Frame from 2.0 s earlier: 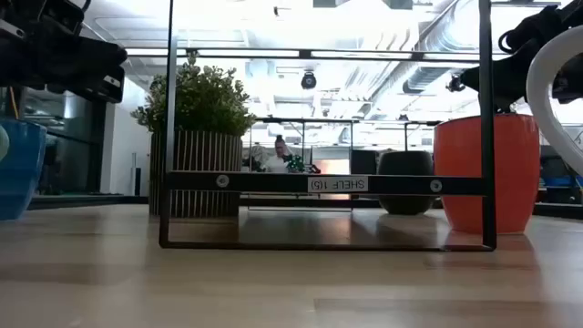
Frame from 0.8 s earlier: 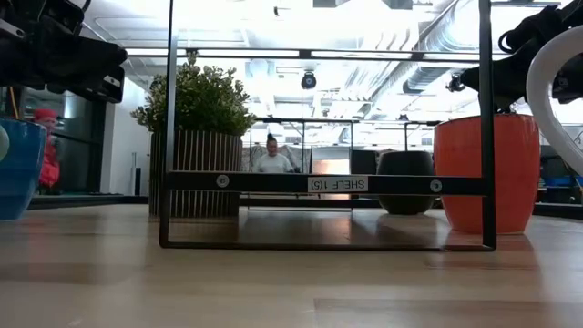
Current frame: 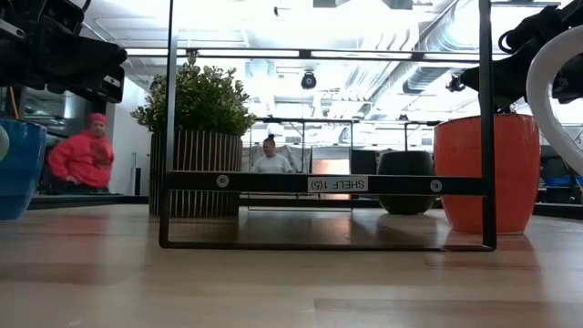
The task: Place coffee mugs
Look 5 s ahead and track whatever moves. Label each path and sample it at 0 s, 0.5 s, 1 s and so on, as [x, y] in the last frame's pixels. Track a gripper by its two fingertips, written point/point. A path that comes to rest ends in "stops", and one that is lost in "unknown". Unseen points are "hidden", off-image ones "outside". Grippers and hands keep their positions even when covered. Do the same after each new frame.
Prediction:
robot's left gripper: [123, 52]/[118, 50] [123, 52]/[118, 50] [124, 50]/[119, 46] [124, 44]/[120, 39] [147, 63]/[146, 59] [149, 65]/[147, 60] [155, 70]/[154, 65] [155, 53]/[154, 49] [152, 42]/[151, 38] [154, 48]/[153, 44] [154, 48]/[153, 44]
robot's right gripper: [462, 79]/[460, 81] [462, 80]/[460, 81] [462, 80]/[460, 81] [462, 80]/[460, 81] [462, 80]/[460, 81] [461, 80]/[459, 82] [460, 76]/[459, 79] [459, 23]/[458, 25] outside [418, 13]/[418, 15] [415, 66]/[415, 67]

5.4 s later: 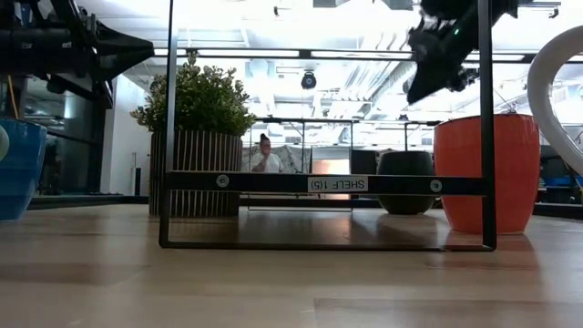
dark green rounded mug: [406, 182] [406, 182] [406, 182] [404, 171] [400, 154] [395, 136] [366, 94] [348, 94] [341, 126] [339, 142] [341, 147]
robot's right gripper: [405, 105]/[405, 106] [397, 143]/[399, 144] [405, 154]/[409, 156] [408, 177]/[413, 178] [406, 180]/[407, 181] [397, 152]/[397, 152] [367, 90]/[367, 90] [332, 118]/[332, 118] [342, 137]/[342, 137] [344, 145]/[344, 145] [349, 150]/[349, 150]

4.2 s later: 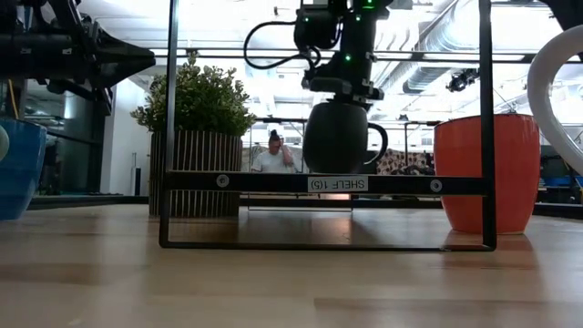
robot's left gripper: [155, 58]/[154, 54] [155, 58]/[154, 54] [154, 56]/[154, 52] [154, 56]/[154, 52] [154, 56]/[154, 52] [154, 56]/[154, 52] [154, 55]/[153, 51] [148, 37]/[146, 32] [105, 55]/[104, 51] [29, 112]/[27, 109] [32, 127]/[30, 125]
robot's right gripper: [344, 141]/[344, 141] [345, 145]/[345, 145] [344, 149]/[345, 149] [343, 139]/[347, 139] [349, 91]/[353, 93] [404, 56]/[405, 59] [435, 71]/[434, 78] [433, 86]/[433, 95] [436, 81]/[435, 89] [435, 87]/[435, 95] [436, 92]/[437, 100]

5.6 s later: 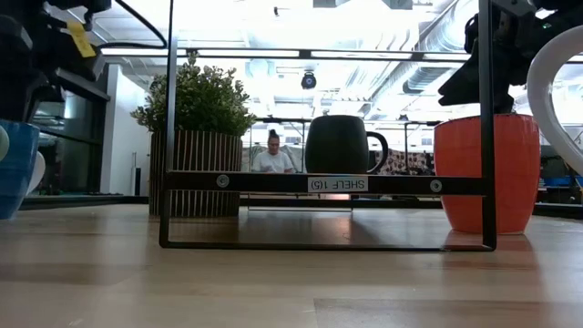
blue mug: [6, 169] [6, 169] [6, 169] [6, 169] [6, 169] [7, 168] [8, 160] [10, 140] [13, 121] [61, 91] [139, 55]
robot's left gripper: [17, 139]/[14, 137] [16, 142]/[13, 140] [21, 119]/[17, 117] [38, 118]/[28, 115] [49, 122]/[25, 115] [36, 144]/[8, 139] [33, 154]/[8, 150] [14, 152]/[8, 150] [30, 122]/[29, 122] [56, 69]/[56, 69] [153, 24]/[153, 24]
robot's right gripper: [438, 94]/[438, 102] [440, 98]/[440, 105] [440, 99]/[441, 106] [444, 105]/[444, 112] [449, 113]/[449, 119] [449, 113]/[449, 119] [448, 112]/[449, 118] [455, 122]/[455, 128] stops

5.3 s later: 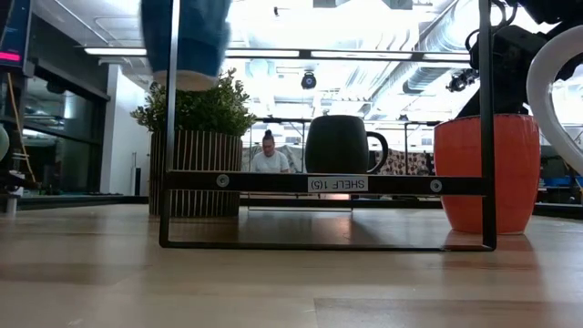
blue mug: [186, 33] [260, 66] [263, 85] [265, 104] [268, 121] [267, 129] stops
robot's left gripper: [210, 27]/[210, 27] [274, 65]/[274, 65] [293, 83]/[293, 83] [275, 106]/[275, 106] [276, 113]/[276, 113] [277, 112]/[276, 111] [280, 90]/[280, 85] [270, 2]/outside outside [35, 26]/[19, 7] [31, 63]/[16, 50]
robot's right gripper: [454, 123]/[455, 129] [458, 122]/[458, 128] [456, 118]/[456, 125] [456, 119]/[456, 125] [456, 119]/[456, 125] [457, 118]/[457, 125] [457, 119]/[457, 125] [465, 116]/[463, 123] [453, 93]/[451, 100] [443, 47]/[439, 57] [455, 27]/[451, 35]

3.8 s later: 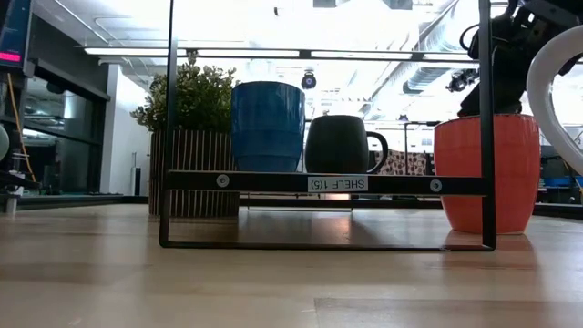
red-orange mug: [486, 173] [486, 173] [486, 173] [486, 173] [486, 173] [486, 173] [486, 173] [486, 173] [487, 173] [481, 150] [428, 49]
robot's left gripper: outside [60, 6]/outside [26, 63]/[9, 49] [47, 65]/[36, 53] stops
robot's right gripper: [460, 107]/[458, 114] [439, 62]/[436, 71] [454, 34]/[451, 43] [454, 24]/[450, 32] [478, 52]/[470, 66] [466, 69]/[457, 91] [467, 119]/[457, 128] [463, 150]/[450, 155] [463, 161]/[455, 163] [475, 150]/[474, 150] [422, 61]/[422, 61]

